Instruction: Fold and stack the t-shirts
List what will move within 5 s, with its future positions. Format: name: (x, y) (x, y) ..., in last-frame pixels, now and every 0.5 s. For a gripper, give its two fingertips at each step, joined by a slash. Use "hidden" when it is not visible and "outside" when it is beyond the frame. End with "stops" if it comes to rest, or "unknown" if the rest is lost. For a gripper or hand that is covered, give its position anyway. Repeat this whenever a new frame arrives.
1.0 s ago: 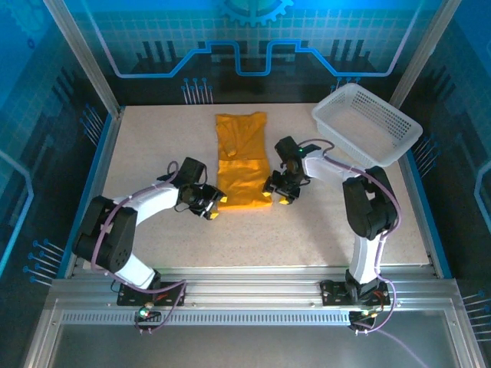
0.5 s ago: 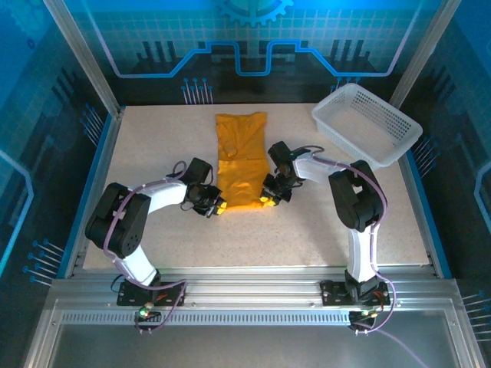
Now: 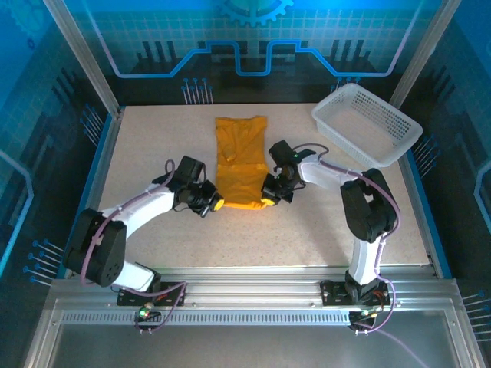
orange t-shirt: (242, 163) (241, 179) (241, 174) (241, 168) (241, 166) (241, 165) (230, 155) (184, 133) (148, 122) (147, 128) (147, 128)
robot's left gripper: (222, 204)/(222, 204) (218, 229)/(219, 229) (214, 170)/(214, 169) (217, 142)/(221, 135) (226, 180)/(231, 167) (250, 195)/(255, 181) (248, 176)/(248, 175) (176, 146)/(176, 145) (162, 135)/(162, 135) (154, 149)/(156, 140) (156, 129)/(169, 108)
robot's right gripper: (265, 202)/(265, 202) (262, 226)/(262, 226) (260, 172)/(260, 172) (255, 137)/(264, 145) (269, 148)/(280, 156) (285, 175)/(297, 184) (292, 174)/(303, 183) (292, 174)/(303, 183) (290, 175)/(301, 184) (281, 161)/(291, 168) (304, 134)/(324, 147)

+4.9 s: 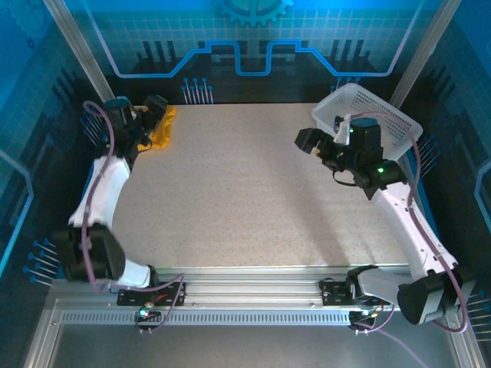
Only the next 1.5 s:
robot's left gripper: (150, 127)/(162, 105) (139, 192)/(168, 181) (146, 192)/(173, 187) (155, 179)/(180, 176)
robot's right gripper: (297, 138)/(315, 151) (332, 171)/(360, 180) (327, 184)/(354, 185) (321, 176)/(347, 175)

